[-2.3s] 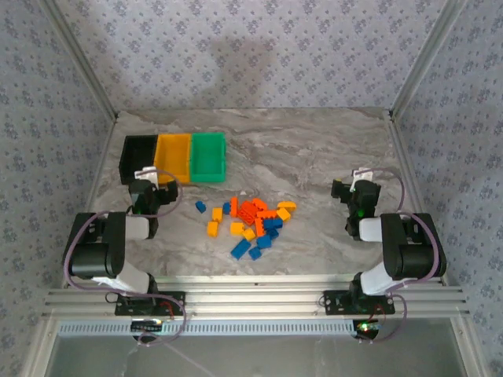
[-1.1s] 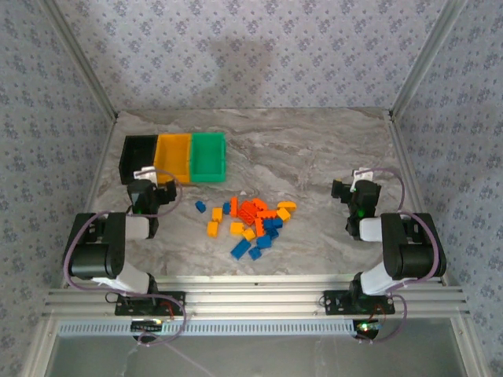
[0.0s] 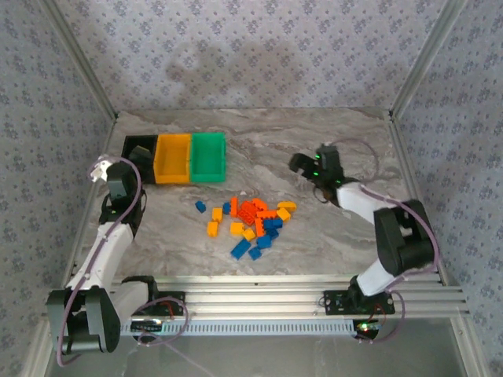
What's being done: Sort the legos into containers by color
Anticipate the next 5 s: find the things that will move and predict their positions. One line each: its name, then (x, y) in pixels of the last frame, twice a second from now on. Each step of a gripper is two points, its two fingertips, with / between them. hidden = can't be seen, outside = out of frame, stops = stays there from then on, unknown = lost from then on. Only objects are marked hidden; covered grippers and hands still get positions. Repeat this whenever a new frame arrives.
black bin: (138, 159) (143, 159) (147, 158) (164, 157) (215, 158) (218, 167) stops
yellow bin: (172, 159) (177, 158) (183, 156) (199, 156) (250, 158) (253, 165) stops
green bin: (207, 158) (213, 157) (219, 156) (236, 155) (286, 159) (289, 164) stops
yellow square brick: (284, 214) (284, 214) (284, 214) (284, 214) (284, 214) (284, 214) (284, 214) (284, 214) (284, 214) (284, 215) (294, 226)
robot's left gripper: (126, 175)/(139, 152) (140, 181)/(152, 160) (146, 185)/(159, 164) (152, 186)/(166, 167) (163, 187)/(177, 168) (166, 189)/(181, 171) (167, 191)/(183, 173) (169, 192)/(185, 174) (175, 199)/(192, 183) (177, 206)/(193, 189) (177, 205)/(193, 189)
robot's right gripper: (296, 160)/(317, 171) (219, 163)/(239, 165) (222, 160)/(232, 160) (248, 158)/(252, 158) (304, 164)/(308, 165) (304, 170)/(308, 170) (305, 169)/(309, 169) (297, 165)/(312, 168) (284, 196)/(304, 202) (278, 201)/(298, 209) (288, 217)/(307, 223)

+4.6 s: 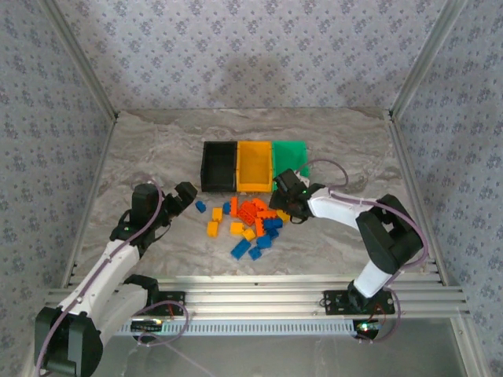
yellow square brick: (284, 215) (296, 229) (299, 232) (296, 198) (292, 169) (284, 165) stops
small blue brick: (200, 207) (200, 207) (200, 207) (200, 207) (200, 207) (200, 207) (200, 207) hidden hidden hidden (223, 176)
robot's left gripper: (177, 206)/(193, 189) (177, 206)/(193, 189) (177, 206)/(193, 189) (175, 210)/(191, 192) (172, 213)/(189, 195) (172, 219)/(191, 204) (188, 211)/(205, 201) (190, 208)/(201, 202) (192, 209)/(196, 206) (204, 168)/(208, 165) (211, 165)/(226, 159)
robot's right gripper: (277, 203)/(297, 210) (292, 220)/(311, 226) (294, 223)/(307, 227) (293, 210)/(303, 213) (291, 158)/(300, 161) (282, 151)/(299, 158) (285, 155)/(303, 161) (290, 157)/(307, 163) (293, 165)/(310, 172) (299, 179)/(315, 186) (301, 185)/(319, 193)

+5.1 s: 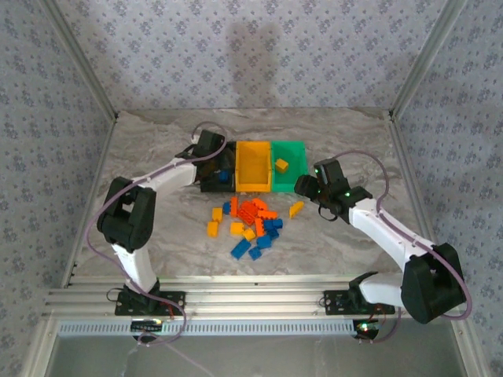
yellow curved brick: (296, 209) hidden hidden hidden (296, 209) (296, 209) (296, 209) (296, 209) (297, 211) (296, 192) (290, 168)
small orange brick: (259, 204) (259, 204) hidden hidden hidden (258, 169) stops
robot's left gripper: (212, 166)/(228, 159) (206, 180)/(230, 171) (186, 207)/(210, 198) (182, 210)/(206, 199) (182, 216)/(205, 205) (180, 216)/(203, 205) (180, 218)/(203, 206) (180, 221)/(202, 209) (180, 221)/(202, 209) (179, 223)/(202, 212) (181, 224)/(204, 213)
robot's right gripper: (300, 185)/(318, 193) (271, 205)/(290, 207) (253, 202)/(269, 200) (257, 205)/(264, 203) (254, 188)/(259, 187) (249, 160)/(259, 161) (266, 170)/(284, 175) (290, 200)/(307, 209) (295, 205)/(301, 208) (292, 180)/(297, 182) (284, 158)/(291, 160)

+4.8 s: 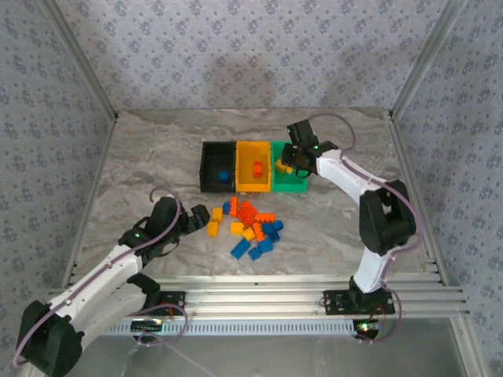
yellow curved brick: (290, 166) (289, 170) (288, 175) (287, 179) (286, 179) (285, 180) (284, 180) (284, 180) (284, 180) (284, 180) hidden
yellow square brick: (212, 229) hidden hidden hidden hidden hidden (293, 168) stops
robot's left gripper: (180, 224)/(204, 213) (186, 225)/(210, 216) (200, 229)/(217, 228) (207, 225)/(216, 225) (270, 167)/(278, 168) (286, 159)/(300, 160) (268, 160)/(295, 161) (219, 199)/(245, 199) (200, 214)/(227, 210) (197, 215)/(224, 211) (181, 221)/(207, 213)
robot's right gripper: (287, 158)/(292, 160) (279, 154)/(295, 158) (283, 161)/(300, 166) (293, 167)/(310, 173) (309, 188)/(325, 196) (312, 192)/(329, 201) (294, 201)/(312, 207) (270, 221)/(288, 221) (276, 224)/(289, 223) (281, 222)/(290, 222) (243, 184)/(251, 183)

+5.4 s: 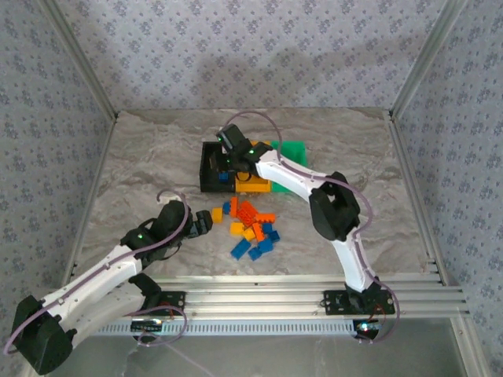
yellow square brick: (217, 214) (217, 214) hidden hidden hidden hidden hidden (296, 178) stops
robot's left gripper: (179, 224)/(205, 216) (181, 224)/(207, 217) (202, 216)/(222, 213) (209, 217)/(223, 216) (212, 216)/(220, 216) (264, 177)/(271, 177) (289, 163)/(299, 164) (279, 162)/(304, 164) (229, 200)/(256, 201) (207, 213)/(234, 212) (202, 213)/(229, 211)
robot's right gripper: (216, 163)/(224, 162) (213, 154)/(230, 153) (244, 172)/(261, 172) (260, 175)/(277, 176) (270, 175)/(287, 177) (302, 190)/(319, 197) (307, 194)/(324, 201) (301, 197)/(319, 203) (274, 225)/(293, 225) (273, 231)/(290, 230) (292, 230)/(309, 231)

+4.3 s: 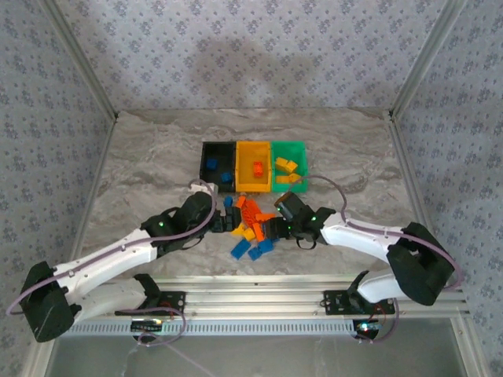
small blue brick: (273, 236) hidden hidden hidden hidden hidden (211, 175) stops
robot's left gripper: (209, 213)/(236, 212) (204, 213)/(232, 211) (198, 213)/(225, 211) (193, 215)/(220, 212) (189, 217)/(216, 212) (180, 223)/(207, 217) (179, 224)/(206, 218) (201, 228)/(227, 228) (223, 226)/(244, 229) (231, 223)/(242, 224) (226, 225)/(237, 226)
robot's right gripper: (270, 230)/(289, 229) (280, 231)/(295, 231) (281, 229)/(301, 229) (282, 233)/(297, 234) (285, 223)/(291, 223) (228, 174)/(234, 174) (211, 162)/(225, 161) (235, 166)/(251, 166) (264, 186)/(280, 187) (269, 183)/(286, 184) (273, 182)/(290, 183)

